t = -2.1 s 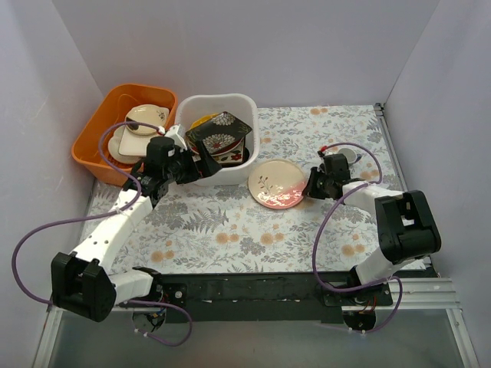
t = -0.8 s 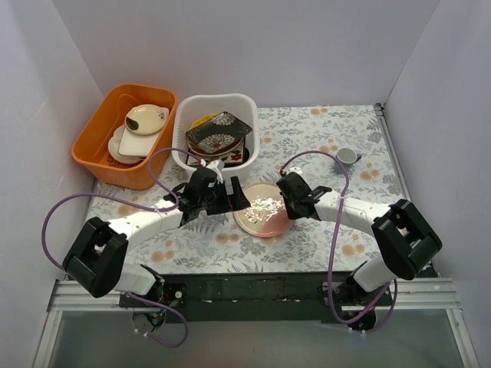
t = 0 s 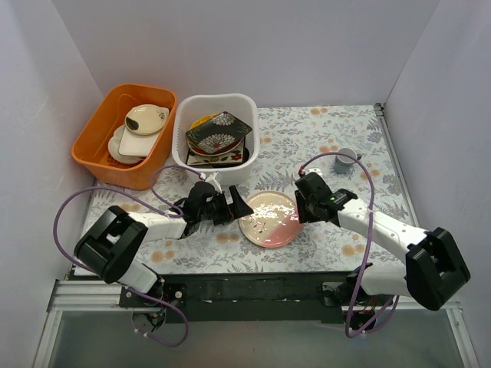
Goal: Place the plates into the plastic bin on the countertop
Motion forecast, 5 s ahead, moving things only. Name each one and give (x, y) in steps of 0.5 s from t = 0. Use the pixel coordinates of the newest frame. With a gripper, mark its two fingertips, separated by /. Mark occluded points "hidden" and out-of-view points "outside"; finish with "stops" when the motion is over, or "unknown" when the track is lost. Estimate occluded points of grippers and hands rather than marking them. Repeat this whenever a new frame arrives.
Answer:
cream and pink round plate: (269, 219) (269, 219) (269, 220) (268, 220) (267, 221) (265, 223) (262, 221) (256, 212) (253, 213) (255, 207) (258, 198)
robot's left gripper: (235, 217)/(253, 211) (237, 218)/(253, 213) (241, 216)/(253, 211) (243, 220)/(250, 215) (251, 229)/(253, 223) (251, 230)/(252, 228) (249, 229)/(251, 228) (241, 216)/(244, 215) (240, 217)/(242, 216) (238, 218)/(240, 218) (240, 208)/(243, 208)
robot's right gripper: (302, 217)/(314, 215) (301, 222)/(310, 221) (302, 217)/(310, 216) (302, 215)/(310, 214) (297, 216)/(304, 215) (297, 216)/(304, 215) (295, 215)/(303, 214) (294, 215)/(303, 214) (292, 216)/(304, 214) stops

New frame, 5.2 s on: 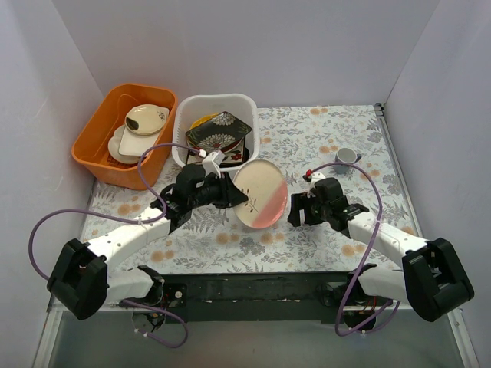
cream and pink round plate: (260, 194) (247, 155) (238, 133) (224, 116) (221, 117) (223, 125) (224, 131) (223, 133) (215, 131) stops
robot's left gripper: (245, 196)/(247, 196) (234, 160)/(236, 160) (227, 136)/(229, 135) (210, 122)/(213, 121) (206, 122)/(208, 120) (211, 130)/(213, 128) (211, 136)/(214, 133) (205, 144)/(220, 131) (197, 150)/(215, 137) (194, 156)/(213, 144) (189, 148)/(208, 137)

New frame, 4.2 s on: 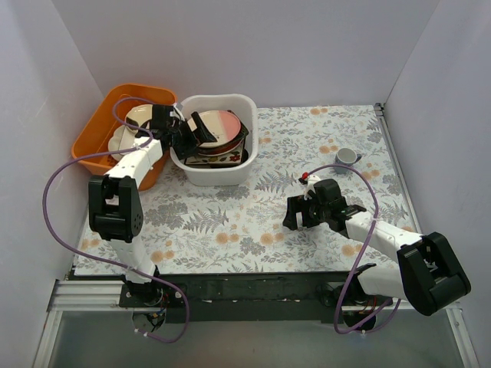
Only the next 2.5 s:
robot's left gripper: (196, 154)/(214, 141) (188, 150)/(208, 138) (185, 145)/(206, 135) (192, 163)/(216, 156) (192, 187)/(218, 181) (192, 206)/(217, 199)

